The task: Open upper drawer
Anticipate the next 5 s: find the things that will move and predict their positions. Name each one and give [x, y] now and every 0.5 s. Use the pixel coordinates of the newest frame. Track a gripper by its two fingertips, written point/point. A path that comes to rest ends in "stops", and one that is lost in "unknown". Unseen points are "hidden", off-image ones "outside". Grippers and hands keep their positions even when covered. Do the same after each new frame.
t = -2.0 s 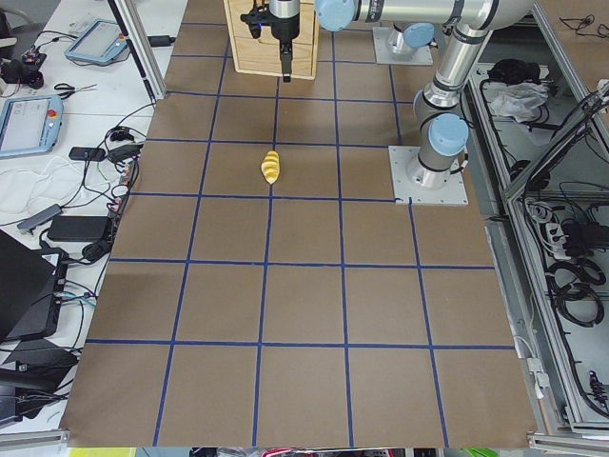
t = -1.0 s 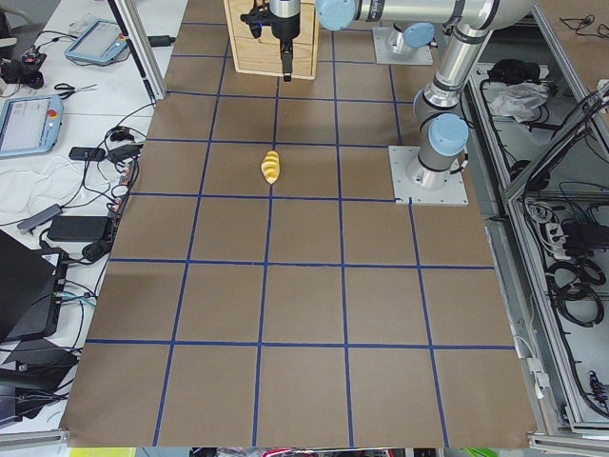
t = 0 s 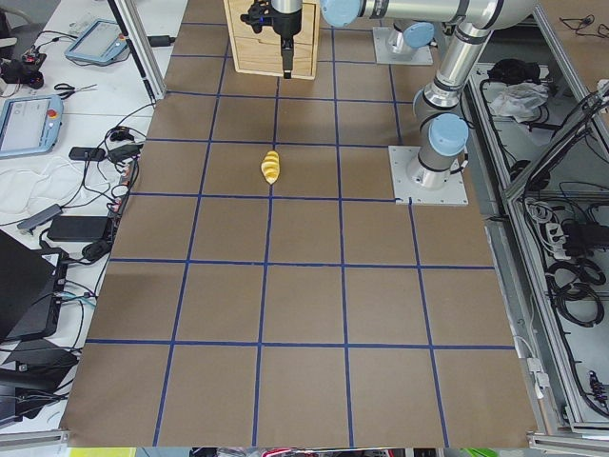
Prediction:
black robot gripper: [287, 78]/[287, 72] [284, 80]/[284, 74] [279, 69]/[280, 64] [274, 57]/[276, 52] [269, 47]/[272, 43] [270, 46]/[273, 41] stops

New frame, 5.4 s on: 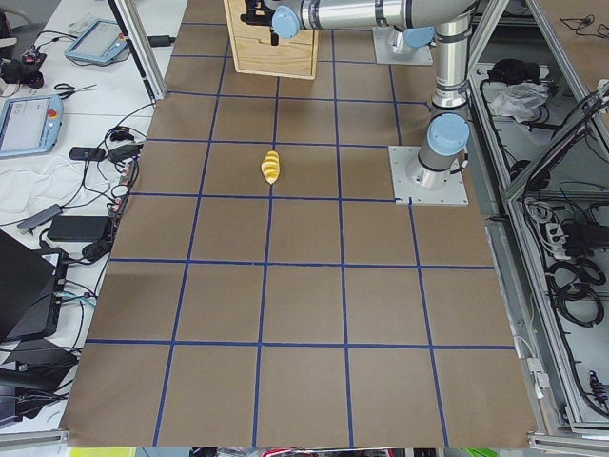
black robot gripper: [274, 46]/[275, 42] [274, 46]/[275, 43] [273, 47]/[274, 43] [273, 48]/[274, 44] [271, 49]/[272, 46] [270, 50]/[271, 46] [269, 51]/[270, 47] [268, 52]/[269, 48] [268, 52]/[269, 48] [266, 54]/[267, 50] [264, 56]/[265, 52]

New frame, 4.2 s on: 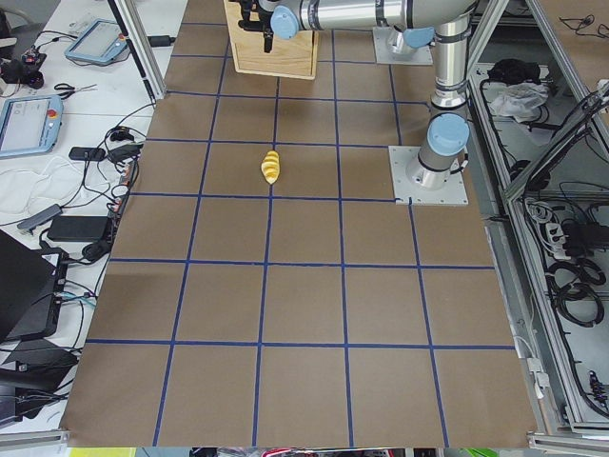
wooden upper drawer with black handle: [271, 19] [271, 21] [271, 24] [270, 26] [270, 28] [269, 31] [268, 33] [268, 36] [267, 38] stops
black robot gripper: [267, 52]/[268, 49] [265, 55]/[266, 51] [264, 57]/[265, 53] [262, 59]/[263, 55] [259, 62]/[260, 58] [257, 65]/[258, 61] [254, 68]/[255, 64] [253, 70]/[254, 66] [251, 73]/[252, 69] [249, 75]/[250, 71] [252, 70]/[253, 66]

